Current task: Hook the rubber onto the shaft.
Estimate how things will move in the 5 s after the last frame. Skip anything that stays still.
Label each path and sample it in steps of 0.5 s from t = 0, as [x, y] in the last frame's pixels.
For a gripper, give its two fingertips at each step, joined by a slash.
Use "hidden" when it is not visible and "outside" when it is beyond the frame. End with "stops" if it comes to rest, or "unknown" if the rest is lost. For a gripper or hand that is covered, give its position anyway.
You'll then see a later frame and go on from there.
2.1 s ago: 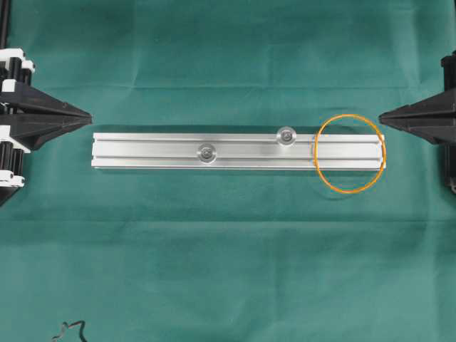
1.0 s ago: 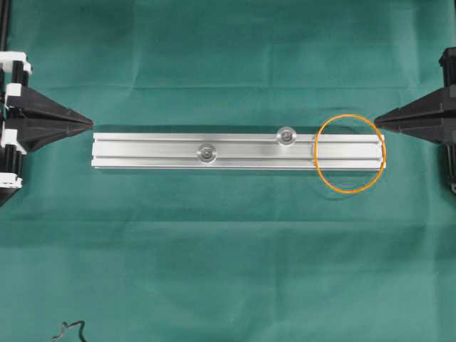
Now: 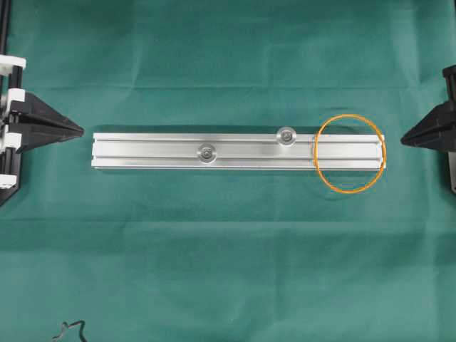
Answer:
robot's right gripper: [403, 145]/[403, 144] [432, 147]/[432, 145] [434, 148]/[434, 146] [435, 144]/[435, 141] [436, 165]/[439, 114] [433, 164]/[436, 114] [397, 165]/[400, 116] [370, 167]/[374, 118] [370, 167]/[374, 118] [366, 170]/[369, 121] [356, 187]/[357, 140]

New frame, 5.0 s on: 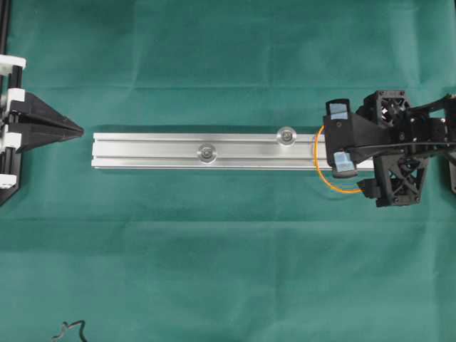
orange rubber ring: [350, 153] [350, 153] [350, 153] [350, 153] [349, 153] [349, 152] [348, 152] [347, 152] [345, 149] [343, 144] [345, 136]
robot's right gripper: [356, 188]/[356, 141] [352, 198]/[351, 153] [345, 209]/[343, 165] [349, 213]/[349, 171] [345, 214]/[346, 173] [345, 209]/[346, 178] [346, 195]/[346, 192] [344, 195]/[344, 192] [343, 188]/[343, 185] [347, 176]/[347, 173] [353, 166]/[353, 163]

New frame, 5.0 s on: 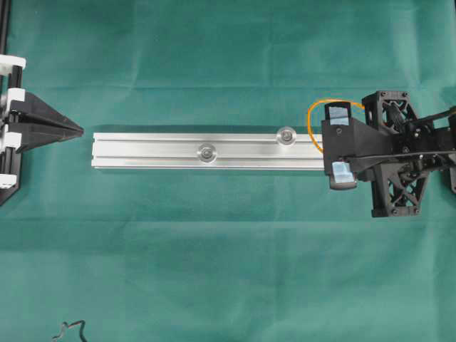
orange rubber ring: [346, 136] [346, 135] [333, 137] [315, 137] [296, 137] [289, 144] [286, 149] [287, 148] [286, 149] [284, 151] [283, 156]
robot's right gripper: [353, 166]/[353, 162] [354, 166]/[354, 162] [339, 167]/[339, 163] [304, 167]/[304, 164] [300, 166]/[300, 163] [293, 173]/[293, 170] [288, 177]/[288, 174] [288, 177]/[288, 174] [288, 177]/[288, 174] [287, 177]/[287, 174] [286, 183]/[286, 180]

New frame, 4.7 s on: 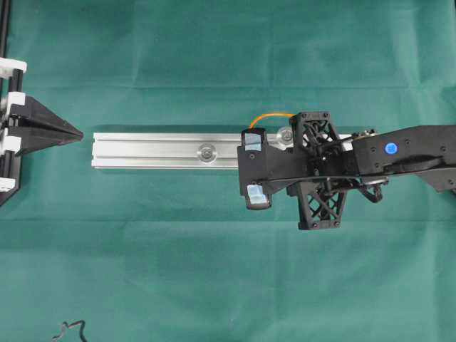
orange rubber ring: [284, 151] [283, 159] [282, 165] [286, 171] [290, 176] [291, 177] [286, 176] [282, 173] [279, 170] [279, 169] [269, 163]
robot's right gripper: [286, 179]/[286, 176] [286, 187]/[286, 183] [287, 193]/[287, 190] [288, 201]/[288, 198] [292, 211]/[292, 208] [292, 216]/[292, 212] [288, 217]/[289, 214] [281, 219]/[282, 216] [273, 221]/[275, 218] [273, 220]/[275, 218] [260, 216]/[262, 214]

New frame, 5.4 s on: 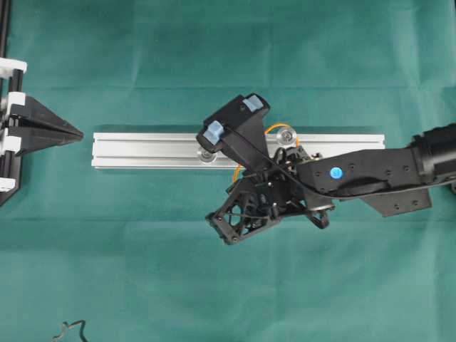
orange rubber ring: [260, 157] [257, 150] [250, 145] [244, 144] stops
robot's right gripper: [237, 202]/[239, 200] [228, 189]/[231, 187] [214, 176]/[216, 174] [200, 173]/[203, 171] [197, 171]/[200, 170] [193, 168]/[195, 167] [188, 168]/[190, 166] [185, 163]/[188, 162] stops

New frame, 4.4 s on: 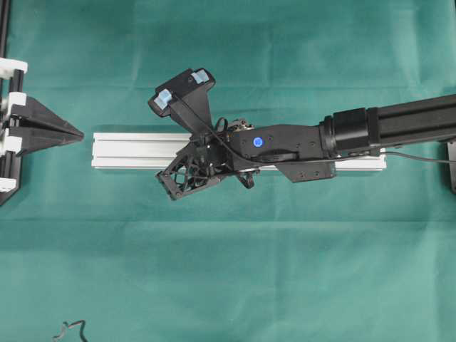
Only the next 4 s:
orange rubber ring: [237, 143] [240, 144] [242, 146] [245, 147] stops
robot's right gripper: [184, 164]/[186, 163] [184, 165]/[187, 163] [186, 170]/[189, 169] [205, 174]/[207, 172] [222, 176]/[225, 174] [228, 175]/[230, 174] [227, 175]/[230, 173] [210, 187]/[247, 163] [210, 186]/[246, 163]

